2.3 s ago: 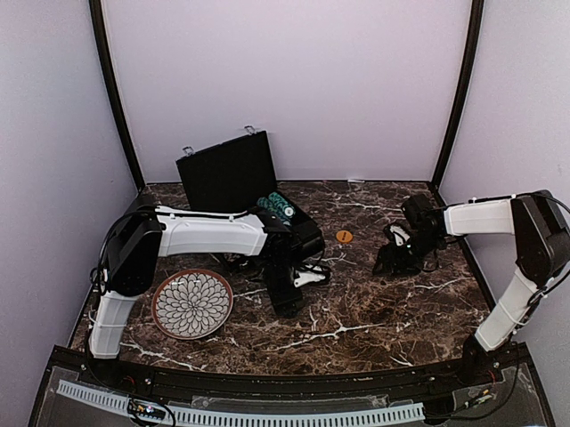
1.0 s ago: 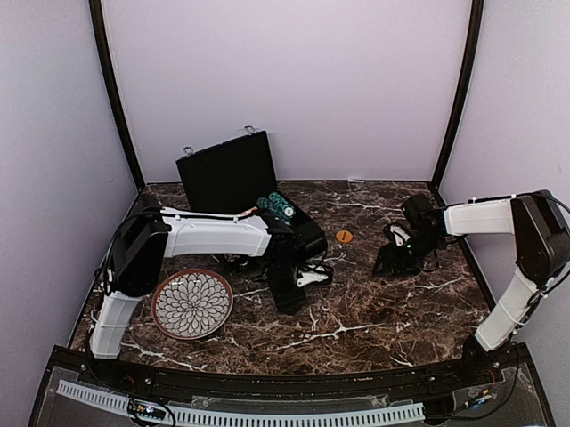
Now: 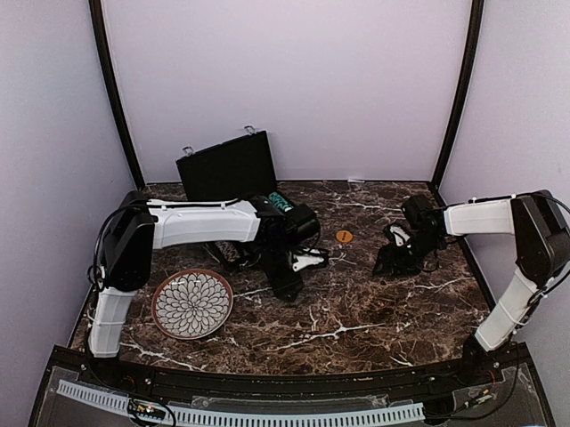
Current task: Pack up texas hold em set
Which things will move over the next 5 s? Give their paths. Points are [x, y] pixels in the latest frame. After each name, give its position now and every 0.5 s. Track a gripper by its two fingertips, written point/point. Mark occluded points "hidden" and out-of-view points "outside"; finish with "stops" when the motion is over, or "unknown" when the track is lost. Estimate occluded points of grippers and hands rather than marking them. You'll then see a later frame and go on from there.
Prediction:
robot's left gripper: [284, 283]/[292, 299] [260, 235]/[272, 247] [246, 212]/[259, 220] [247, 209]/[260, 218] [239, 205]/[257, 217] [241, 195]/[264, 205] [239, 180]/[261, 189] [239, 183]/[261, 193] stops
robot's right gripper: [374, 273]/[393, 275] [374, 272]/[393, 274] [373, 270]/[392, 272] [372, 272]/[392, 274] [369, 268]/[391, 270] [349, 237]/[374, 237] [337, 242]/[360, 237] [334, 242]/[354, 237] [334, 240]/[350, 236] stops

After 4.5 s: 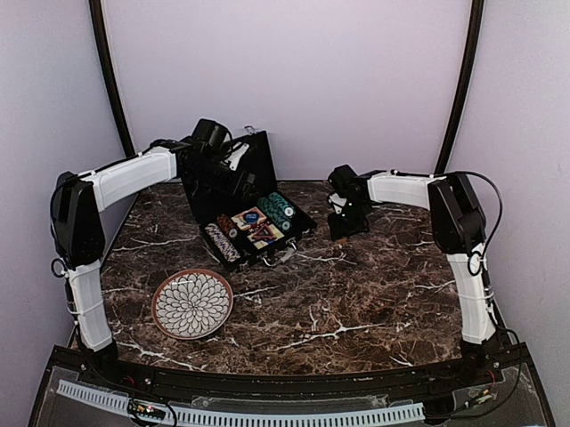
orange round button: [342, 237] [339, 240] [339, 240] [339, 240] [342, 252] [334, 272] [334, 273] [334, 273] [322, 281] [305, 294] [299, 298]
robot's left gripper: [239, 185]/[260, 194] [239, 186]/[261, 195] [239, 187]/[261, 196] [240, 187]/[261, 196] [240, 187]/[261, 196] [239, 190]/[260, 199] [240, 192]/[261, 202] [241, 192]/[262, 202] [244, 199]/[264, 209] [253, 223]/[271, 239] [281, 267]/[296, 289]
robot's right gripper: [335, 239]/[348, 235] [335, 241]/[348, 237] [330, 237]/[350, 232] [328, 241]/[345, 236] [332, 248]/[344, 244] [326, 275]/[337, 271] [325, 269]/[345, 261] [323, 275]/[343, 266] [307, 292]/[325, 281] [306, 302]/[323, 289] [350, 272]/[371, 271]

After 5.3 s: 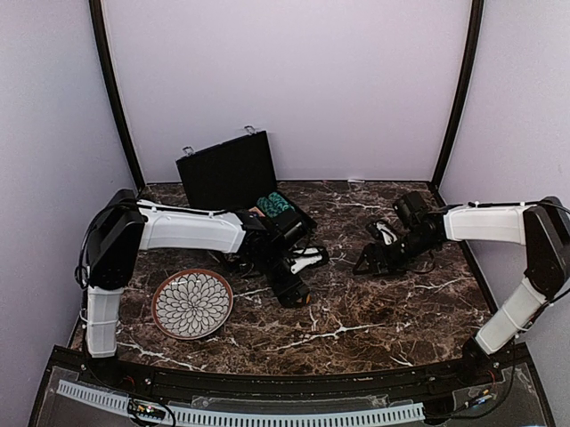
robot's left gripper: [290, 281]/[303, 304] [292, 286]/[303, 309] [293, 287]/[301, 307] [294, 289]/[301, 305] [298, 294]/[304, 309] [298, 294]/[304, 309] [299, 289]/[305, 304] [299, 286]/[308, 309] [300, 292]/[308, 315] [301, 294]/[307, 311] [302, 296]/[307, 311]

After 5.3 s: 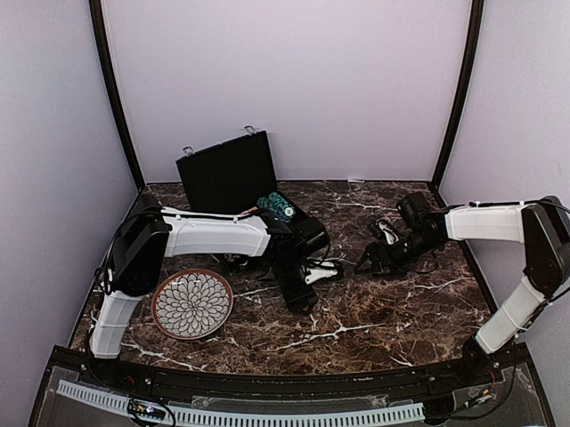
robot's right gripper: [356, 271]/[374, 276] [356, 271]/[374, 276] [356, 273]/[375, 278] [356, 273]/[375, 278] [356, 273]/[375, 278] [356, 274]/[375, 279] [356, 274]/[375, 279] [359, 271]/[379, 275] [368, 258]/[390, 263] [371, 243]/[393, 249] [370, 248]/[392, 253]

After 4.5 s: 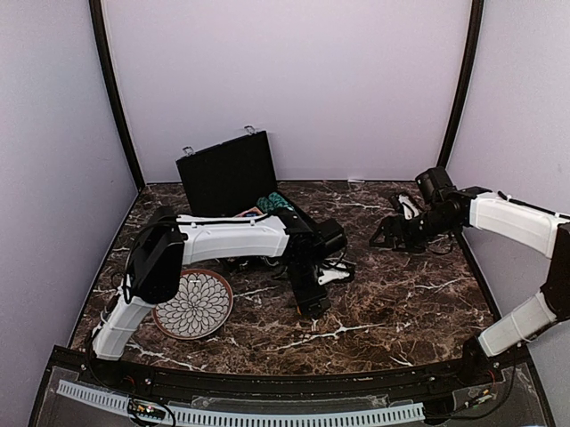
orange round button: [306, 309] hidden hidden hidden hidden hidden hidden hidden [256, 224] stops
robot's left gripper: [308, 290]/[318, 318] [306, 294]/[314, 317] [304, 299]/[312, 319] [304, 300]/[311, 316] [304, 299]/[311, 315] [303, 296]/[310, 312] [285, 269]/[294, 283] [251, 222]/[263, 232] [246, 206]/[261, 217] [244, 187]/[267, 203] [195, 128]/[226, 134]

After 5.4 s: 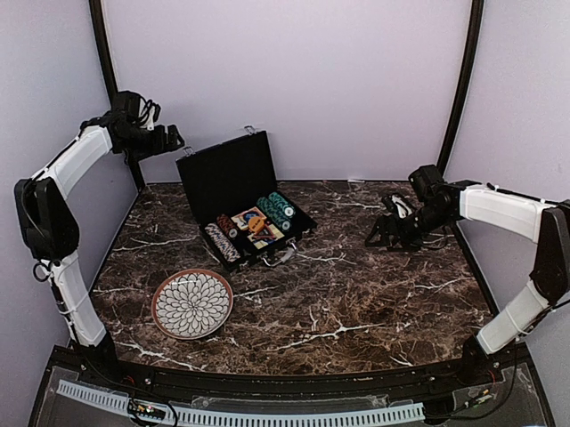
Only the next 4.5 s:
black poker case: [245, 203] [246, 203] [251, 214] [257, 226] stops
robot's left gripper: [159, 151]/[185, 143] [182, 161]/[199, 149] [217, 180]/[231, 174] [217, 189]/[237, 187] [225, 221]/[251, 228] [223, 227]/[250, 236] [220, 231]/[247, 240] [218, 233]/[245, 243] [219, 235]/[244, 244] [213, 238]/[241, 249]
robot's right gripper: [367, 244]/[388, 250] [366, 244]/[388, 249] [366, 243]/[387, 249] [334, 216]/[355, 222] [314, 218]/[331, 224] [308, 230]/[323, 234] [313, 239]/[328, 237] [309, 240]/[325, 232] [303, 241]/[319, 228] [309, 249]/[330, 233]

